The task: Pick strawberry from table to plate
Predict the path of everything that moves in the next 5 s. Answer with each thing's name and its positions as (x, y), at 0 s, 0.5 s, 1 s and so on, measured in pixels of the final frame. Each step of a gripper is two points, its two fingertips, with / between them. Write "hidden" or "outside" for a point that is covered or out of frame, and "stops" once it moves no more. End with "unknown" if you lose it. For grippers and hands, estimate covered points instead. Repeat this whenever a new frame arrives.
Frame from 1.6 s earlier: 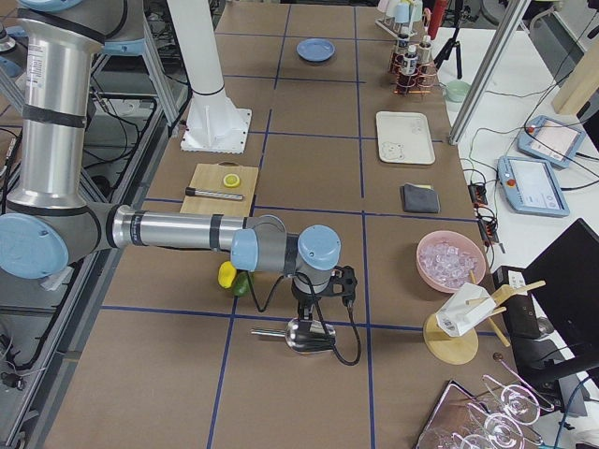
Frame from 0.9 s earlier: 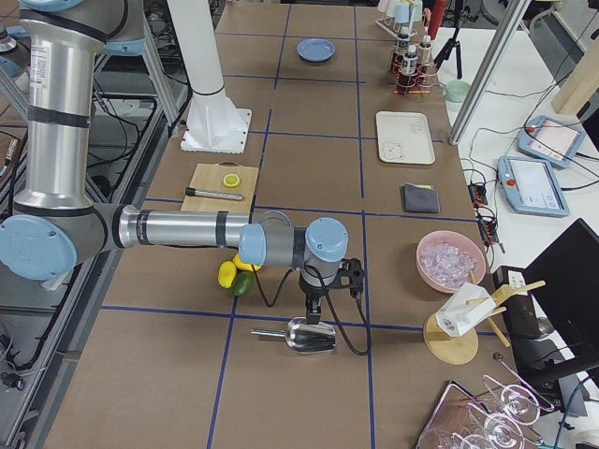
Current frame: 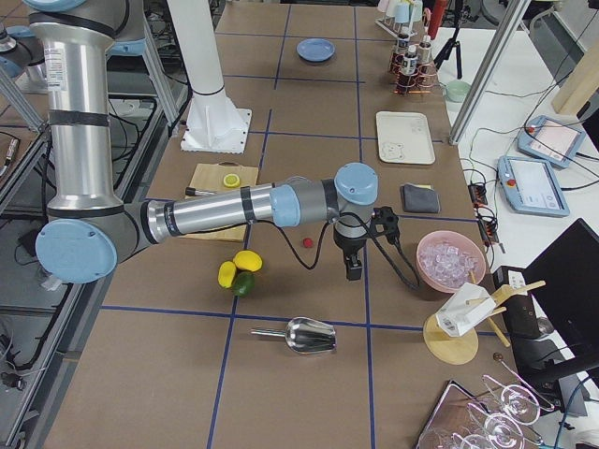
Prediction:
blue plate: (315, 50) (315, 50) (315, 50) (315, 50) (315, 50) (315, 50) (315, 50) (316, 52) (319, 62) (322, 72) (317, 107)
robot's left gripper: outside outside outside/(345, 1) (347, 14)/(339, 21) (338, 27)/(334, 32) (328, 35)/(324, 39) (324, 40)/(320, 44) (322, 42)/(320, 45) (324, 44)/(323, 44) (330, 53)/(330, 54) (325, 97)/(324, 97)
robot's right gripper: (345, 246)/(351, 276) (345, 247)/(351, 277) (341, 252)/(347, 282) (340, 253)/(345, 284) stops

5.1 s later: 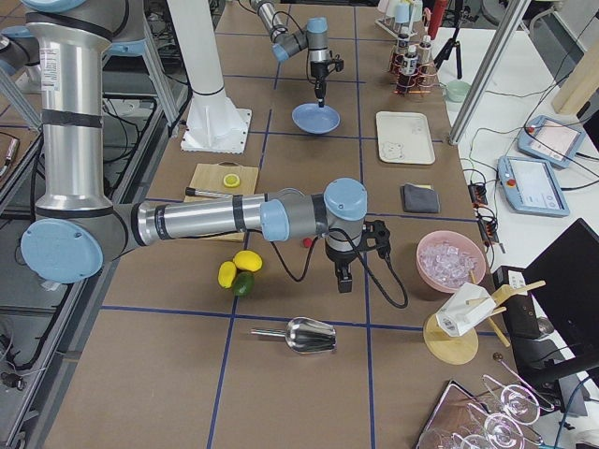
blue plate: (315, 118) (314, 127) (313, 131) stops
robot's left gripper: (322, 106)/(321, 106) (317, 120)/(317, 120) (317, 120)/(317, 121) (317, 119)/(316, 121) (336, 95)/(331, 102) (366, 39)/(358, 49) outside/(358, 5) outside outside stops
robot's right gripper: (338, 257)/(343, 287) (337, 257)/(342, 288) (337, 258)/(342, 288) (338, 256)/(343, 286) (348, 244)/(358, 273) (352, 235)/(365, 263) (347, 229)/(359, 256) (335, 213)/(344, 238) (316, 216)/(322, 239) (307, 221)/(310, 242) (306, 233)/(309, 251)

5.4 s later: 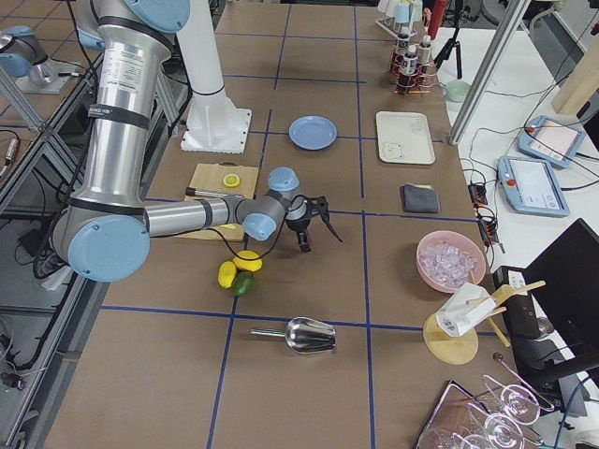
small red strawberry: (307, 243) (314, 205) (321, 166) (319, 144) (311, 130) stops
robot's right gripper: (307, 236)/(309, 250) (315, 222)/(317, 229) (328, 169)/(329, 175) (318, 131)/(318, 136) (312, 128)/(311, 133) (314, 132)/(314, 136) (315, 132)/(314, 137) (313, 132)/(312, 137) (313, 127)/(312, 138) (334, 124)/(334, 139) (366, 173)/(373, 191)

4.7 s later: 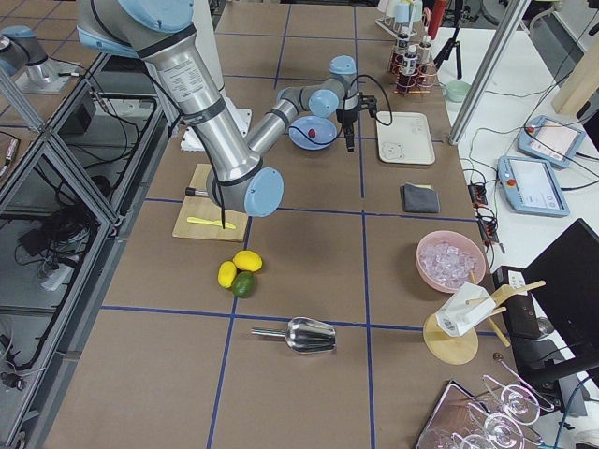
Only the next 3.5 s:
robot's right gripper: (348, 135)/(349, 151) (369, 200)/(379, 221) (339, 292)/(344, 323) (324, 300)/(324, 335) stops

